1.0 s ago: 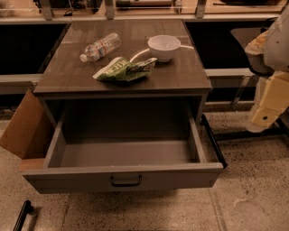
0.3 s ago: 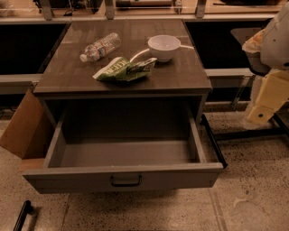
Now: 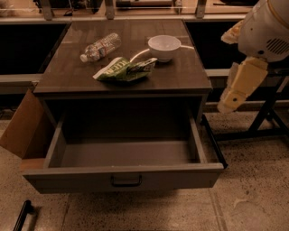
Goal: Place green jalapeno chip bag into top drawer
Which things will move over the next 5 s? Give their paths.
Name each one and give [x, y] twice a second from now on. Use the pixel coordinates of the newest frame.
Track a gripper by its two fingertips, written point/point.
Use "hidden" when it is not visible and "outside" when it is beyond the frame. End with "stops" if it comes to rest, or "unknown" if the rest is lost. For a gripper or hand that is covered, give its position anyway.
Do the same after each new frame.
green jalapeno chip bag: [125, 70] [125, 70] [125, 70] [125, 70] [125, 70] [125, 70] [125, 70] [125, 71] [131, 72] [135, 63] [138, 60]
robot gripper: [224, 110]/[222, 38] [191, 93]/[193, 29] [174, 86]/[177, 26] [159, 89]/[162, 32] [144, 91]/[147, 37] [137, 93]/[138, 42] [131, 93]/[131, 50] [130, 87]/[130, 59] [133, 77]/[131, 66] [137, 59]/[137, 47] [140, 52]/[142, 40]

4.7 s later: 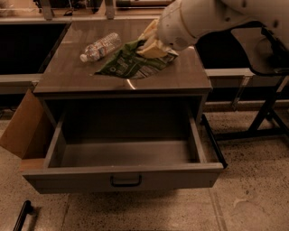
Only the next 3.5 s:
green jalapeno chip bag: [137, 60] [139, 60] [137, 70] [131, 94] [132, 113] [138, 125] [145, 129] [144, 147]
robot gripper: [139, 53]/[140, 41] [141, 51]/[143, 40] [139, 61]/[140, 50] [134, 86]/[135, 75] [134, 106]/[135, 95] [138, 120]/[140, 111] [143, 124]/[145, 115] [149, 137]/[156, 100]

